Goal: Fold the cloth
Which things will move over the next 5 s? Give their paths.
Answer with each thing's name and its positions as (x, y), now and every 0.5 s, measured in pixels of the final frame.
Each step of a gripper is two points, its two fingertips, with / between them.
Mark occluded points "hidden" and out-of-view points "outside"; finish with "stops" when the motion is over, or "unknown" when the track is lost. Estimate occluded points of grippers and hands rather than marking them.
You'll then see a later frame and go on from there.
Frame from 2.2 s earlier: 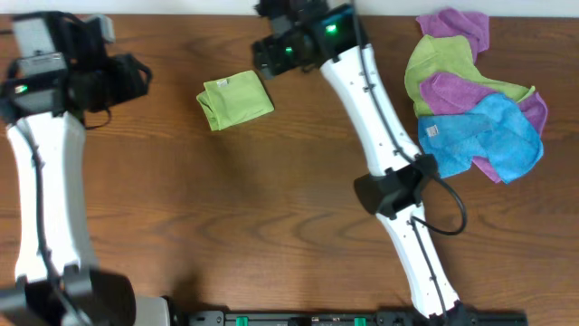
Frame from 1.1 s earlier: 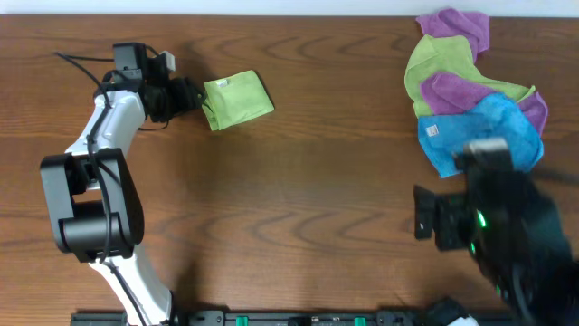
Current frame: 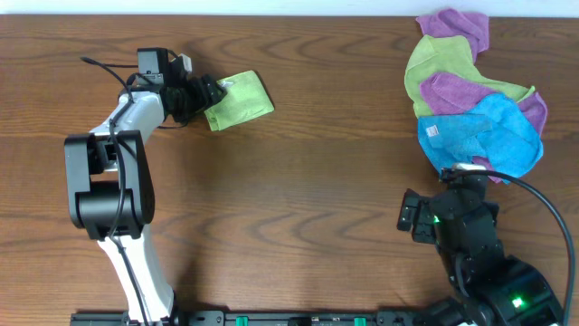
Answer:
folded green cloth: (235, 100) (244, 101) (220, 71) (130, 27) (108, 23) (112, 29) (115, 35) (117, 42) stops
robot's left gripper: (202, 102)/(225, 91) (223, 104)/(228, 100) (212, 59)/(213, 59) (109, 23)/(109, 22) (99, 23)/(99, 23) (102, 27)/(102, 26) (103, 30)/(102, 23) (107, 50)/(100, 18) (104, 71)/(103, 38) (51, 64)/(81, 32) (65, 118)/(122, 99)
robot's right gripper: (409, 192)/(464, 199) (404, 192)/(458, 198) (404, 193)/(458, 199) (404, 193)/(458, 199) (398, 193)/(450, 202) (395, 191)/(446, 200) (394, 191)/(445, 200) (393, 191)/(444, 200) (392, 188)/(442, 197) (405, 146)/(456, 157) (417, 170)/(471, 179)

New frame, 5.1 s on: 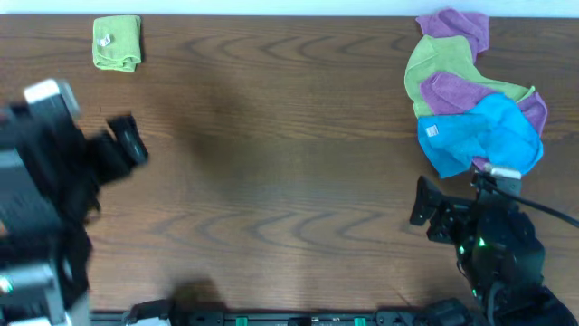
robot's left gripper: (75, 138)/(132, 122) (114, 201)/(161, 186) (125, 218)/(169, 201) (113, 206)/(161, 192) (136, 206)/(180, 201) (142, 207)/(186, 203) stops
robot's right gripper: (421, 178)/(475, 188) (404, 184)/(452, 193) (404, 200)/(452, 209) (405, 214)/(454, 223) (405, 214)/(454, 223) (405, 214)/(454, 223) (405, 214)/(454, 223) (426, 216)/(477, 224) (420, 225)/(468, 232) stops

